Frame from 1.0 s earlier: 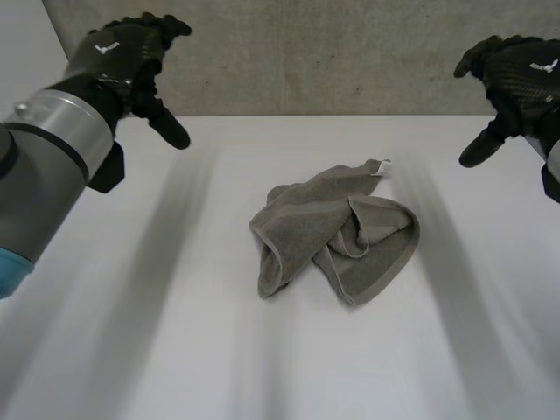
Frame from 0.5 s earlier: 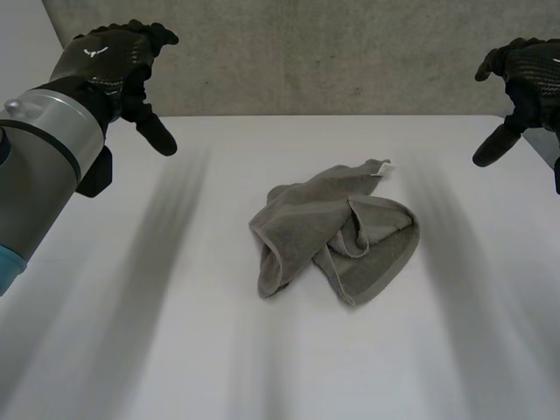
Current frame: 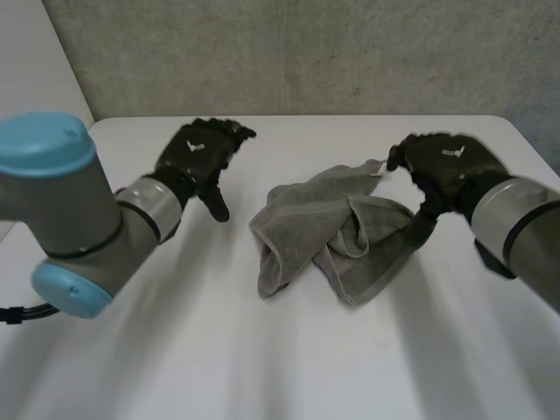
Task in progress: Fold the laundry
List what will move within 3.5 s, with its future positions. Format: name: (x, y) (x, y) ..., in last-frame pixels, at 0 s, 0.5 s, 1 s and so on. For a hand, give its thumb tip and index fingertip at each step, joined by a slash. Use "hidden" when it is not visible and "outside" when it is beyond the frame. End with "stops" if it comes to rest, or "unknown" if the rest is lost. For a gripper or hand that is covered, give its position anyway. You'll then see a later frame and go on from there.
gray towel: (333, 228) (333, 228) (333, 228) (326, 221) (311, 202) (295, 208) (291, 215) (289, 252)
left hand: (224, 219)/(255, 134) (248, 264)/(283, 199) (256, 257)/(286, 204) (238, 237)/(263, 195) (180, 194)/(199, 165) (114, 195)/(135, 171) (68, 185)/(95, 156) (99, 205)/(123, 180)
right hand: (410, 247)/(389, 169) (340, 318)/(334, 252) (346, 311)/(342, 264) (371, 267)/(363, 240) (433, 186)/(419, 164) (499, 157)/(479, 137) (531, 147)/(510, 131) (499, 182)/(478, 171)

